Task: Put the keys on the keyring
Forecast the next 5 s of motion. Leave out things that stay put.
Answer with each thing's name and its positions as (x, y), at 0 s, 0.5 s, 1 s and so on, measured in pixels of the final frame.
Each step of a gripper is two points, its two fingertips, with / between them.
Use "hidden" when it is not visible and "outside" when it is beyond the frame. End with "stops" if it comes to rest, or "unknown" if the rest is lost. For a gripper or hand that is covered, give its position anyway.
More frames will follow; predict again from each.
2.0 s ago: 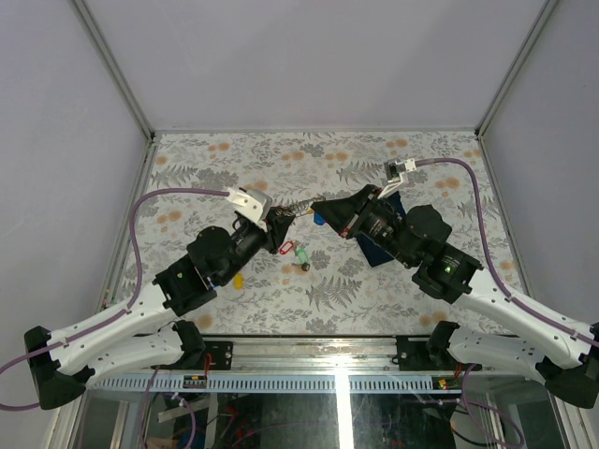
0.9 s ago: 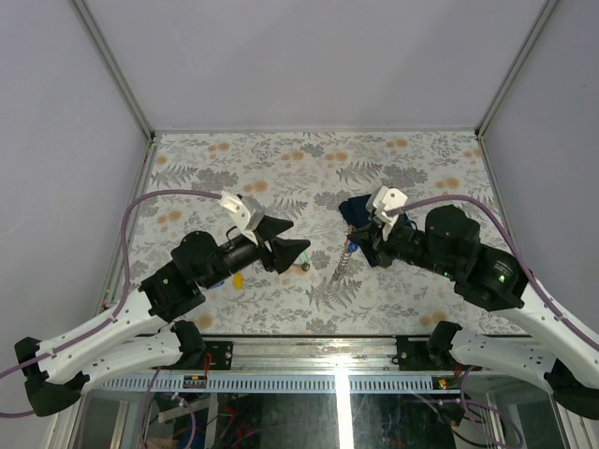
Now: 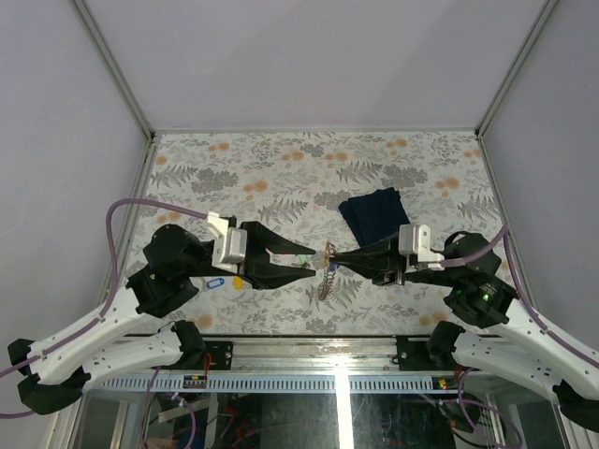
large metal keyring with clips: (326, 270) (320, 270) (321, 271) (323, 270) (323, 270) (324, 270) (322, 268) (322, 269) (325, 272) (329, 275) (329, 282)
key with solid blue tag: (332, 267) (327, 265) (328, 265) (329, 266) (332, 265) (334, 263) (333, 261) (330, 264) (334, 269) (336, 275) (342, 281)
robot's left gripper: (319, 255)/(319, 270) (318, 252)/(318, 264) (324, 254)/(324, 263) (326, 257)/(326, 257) (327, 255)/(327, 255) (326, 257)/(326, 257) (327, 256)/(327, 256) (327, 257)/(327, 257) (315, 253)/(315, 262) (316, 256)/(316, 268) (319, 259)/(317, 275)
robot's right gripper: (330, 256)/(330, 256) (325, 255)/(325, 255) (324, 255)/(324, 255) (324, 257)/(324, 257) (332, 265)/(332, 257) (331, 268)/(331, 256) (327, 263)/(327, 254) (325, 257)/(325, 257) (330, 259)/(330, 259) (333, 270)/(333, 270) (330, 271)/(330, 271)

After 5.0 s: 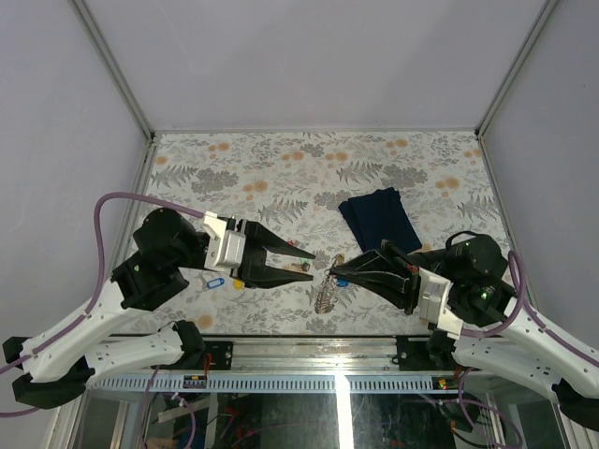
large metal keyring with clips: (328, 283) (329, 275) (337, 271) (337, 283) (340, 288) (341, 291) (343, 293) (341, 292) (341, 293) (334, 289) (327, 281)
key with red tag: (288, 247) (288, 247) hidden (288, 247) (288, 247) (288, 247) (288, 247) (288, 247) (289, 248) (292, 243) (298, 234)
key with solid blue tag: (342, 282) (343, 274) (347, 270) hidden hidden (350, 287) (349, 288) (351, 289) (349, 289) (343, 285) (334, 276)
robot's left gripper: (319, 259)/(317, 275) (322, 252)/(321, 269) (312, 232)/(325, 249) (280, 239)/(305, 247) (283, 239)/(304, 238) (284, 243)/(298, 239) (286, 238)/(295, 235) (288, 238)/(292, 237) (290, 238)/(290, 238) (294, 226)/(294, 226) (305, 211)/(305, 211)
robot's right gripper: (330, 272)/(330, 272) (331, 263)/(331, 263) (344, 264)/(344, 264) (344, 273)/(344, 273) (343, 277)/(343, 277) (343, 279)/(343, 279) (341, 280)/(341, 280) (341, 280)/(341, 280) (340, 282)/(340, 282) (339, 280)/(339, 280) (329, 270)/(329, 270)

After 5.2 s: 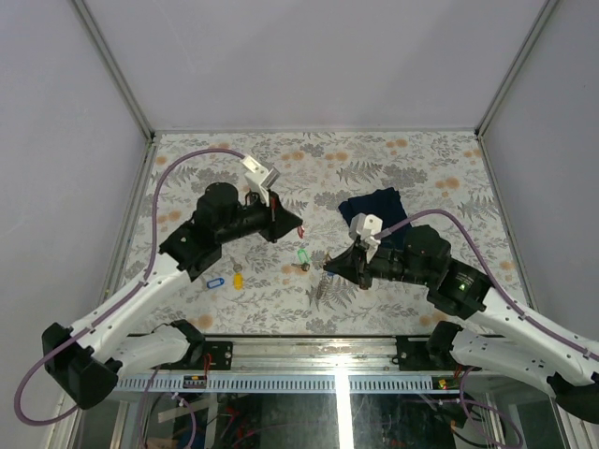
large metal keyring with clips: (324, 277) (318, 283) (312, 288) (313, 290) (319, 285) (318, 286) (315, 284) (314, 285) (314, 288) (312, 285) (310, 286)
key with red tag: (300, 230) (299, 237) (298, 248) (295, 267) (297, 270) (300, 270) (300, 271) (299, 269) (298, 265) stops
key with solid blue tag: (330, 272) (325, 276) (320, 279) hidden hidden (330, 283) (325, 279) hidden hidden hidden hidden
robot's left gripper: (303, 220)/(303, 220) (303, 222)/(303, 222) (298, 239)/(298, 239) (295, 262)/(295, 262) (300, 265)/(300, 265) (302, 266)/(302, 266) (301, 266)/(301, 266) (301, 264)/(301, 264) (297, 260)/(297, 260) stops
robot's right gripper: (323, 265)/(323, 265) (315, 261)/(315, 261) (316, 268)/(316, 268) (319, 279)/(319, 279) (327, 279)/(327, 279) (323, 279)/(323, 279) (321, 275)/(321, 275) (321, 268)/(321, 268) (318, 264)/(318, 264) (310, 256)/(310, 256) (307, 259)/(307, 259)

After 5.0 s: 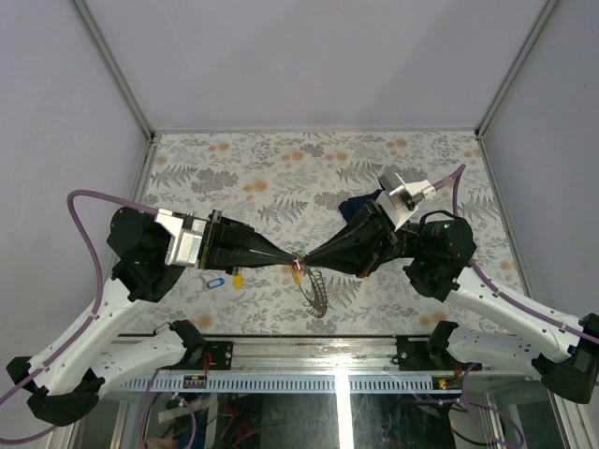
large metal keyring with clips: (310, 286) (310, 287) (310, 288) (310, 287) (312, 284) (310, 282) (311, 278) (313, 276) (313, 274) (314, 272) (314, 268)
key with red tag: (298, 264) (296, 265) (295, 265) (294, 264) (298, 263) (299, 262) (301, 260) (303, 258) (304, 257) (304, 254) (305, 251)
robot's right gripper: (307, 258)/(307, 258) (313, 260)/(313, 260) (309, 262)/(309, 262) (308, 260)/(308, 260) (310, 256)/(310, 256) (310, 254)/(310, 254) (312, 252)/(312, 252) (313, 250)/(313, 250) (314, 247)/(314, 247) (315, 245)/(315, 245) (315, 240)/(315, 240)

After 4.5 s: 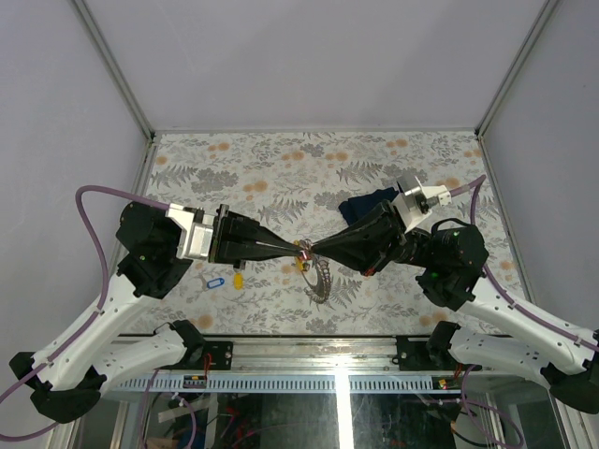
large metal keyring with clips: (314, 272) (314, 268) (315, 265) (316, 261) (316, 256) (316, 254) (316, 253) (320, 247) (323, 243) (321, 246) (320, 250)
key with red tag: (304, 254) (305, 251) (306, 247) (308, 244) (311, 240) (312, 239) stops
robot's left gripper: (304, 252)/(304, 252) (305, 250)/(305, 250) (306, 246)/(306, 246) (308, 244)/(308, 244) (310, 240)/(310, 240) (311, 238)/(311, 238) (313, 238)/(313, 238) (313, 237)/(313, 244) (305, 228)/(306, 241) (311, 223)/(311, 239) (315, 221)/(316, 236)
robot's right gripper: (315, 245)/(315, 245) (315, 240)/(315, 240) (316, 235)/(316, 235) (317, 233)/(317, 233) (319, 230)/(319, 230) (320, 227)/(320, 227) (320, 227)/(320, 227) (320, 221)/(320, 221) (327, 222)/(327, 222) (324, 228)/(324, 228) (325, 229)/(325, 229)

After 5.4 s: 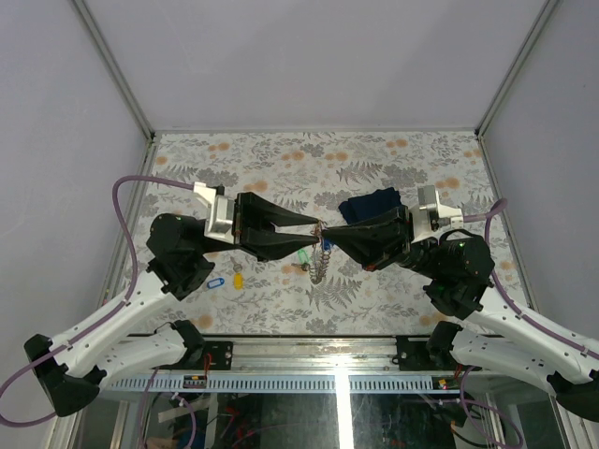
large metal keyring with clips: (319, 253) (318, 251) (317, 250) (313, 251) (302, 264) (303, 279) (300, 278) (300, 278) (302, 283) (305, 288) (308, 290)
key with red tag: (314, 238) (312, 240) (309, 243) (306, 246) (301, 251) (297, 263) (294, 272) (295, 271) (297, 270) (300, 275) (303, 279)
key with solid blue tag: (327, 244) (326, 243) (326, 241) (323, 243) (310, 257) (309, 268) (307, 270) (305, 273) (309, 276) (316, 281) (318, 283)
robot's left gripper: (320, 221)/(320, 235) (323, 230)/(323, 232) (324, 231)/(324, 231) (318, 235)/(318, 235) (305, 252)/(305, 252) (301, 265)/(301, 265) (302, 269)/(302, 269) (301, 269)/(301, 269) (293, 261)/(292, 274) (297, 258)/(296, 279) (313, 265)/(309, 285)
robot's right gripper: (325, 230)/(325, 230) (325, 230)/(325, 230) (328, 233)/(328, 229) (341, 247)/(343, 234) (324, 267)/(325, 254) (306, 274)/(306, 259) (302, 275)/(301, 261) (300, 268)/(300, 268) (303, 267)/(303, 267) (307, 273)/(307, 273) (309, 278)/(309, 278)

